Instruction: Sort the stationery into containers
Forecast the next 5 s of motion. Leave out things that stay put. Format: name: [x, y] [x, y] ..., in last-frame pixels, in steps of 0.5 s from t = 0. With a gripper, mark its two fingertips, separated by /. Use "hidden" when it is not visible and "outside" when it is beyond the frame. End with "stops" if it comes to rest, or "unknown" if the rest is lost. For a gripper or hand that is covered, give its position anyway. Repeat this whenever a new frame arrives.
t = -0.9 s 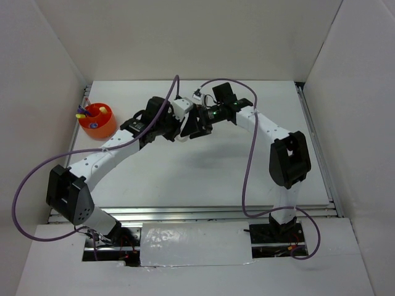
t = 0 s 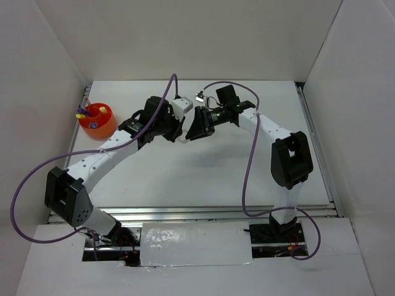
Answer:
clear tape roll: [183, 136] [183, 137] [190, 143] [188, 149] [182, 154] [181, 153] [150, 131] [109, 110] [100, 113] [100, 115] [103, 118]
robot's left gripper: [181, 132]/[182, 133] [175, 127]/[184, 134] [162, 125]/[165, 131] [173, 140]/[173, 150] [182, 145]/[182, 155] [182, 149]/[182, 153] [154, 121]/[156, 123] [100, 109]/[104, 110] [96, 111]/[100, 112] [97, 113]/[101, 114] [97, 115]/[103, 117]
robot's right gripper: [185, 138]/[189, 139] [185, 140]/[187, 140] [197, 147]/[198, 146] [190, 155]/[190, 152] [187, 158]/[187, 155] [187, 157]/[187, 154] [192, 153]/[194, 146] [195, 157]/[197, 151] stops

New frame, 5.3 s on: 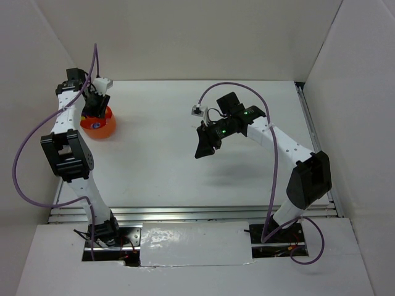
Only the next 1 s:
robot's left gripper: [96, 114]/[104, 117] [118, 86]/[135, 97] [139, 130]/[155, 140]
robot's right gripper: [195, 156]/[198, 151] [201, 151]/[209, 140] [254, 145]/[273, 138]

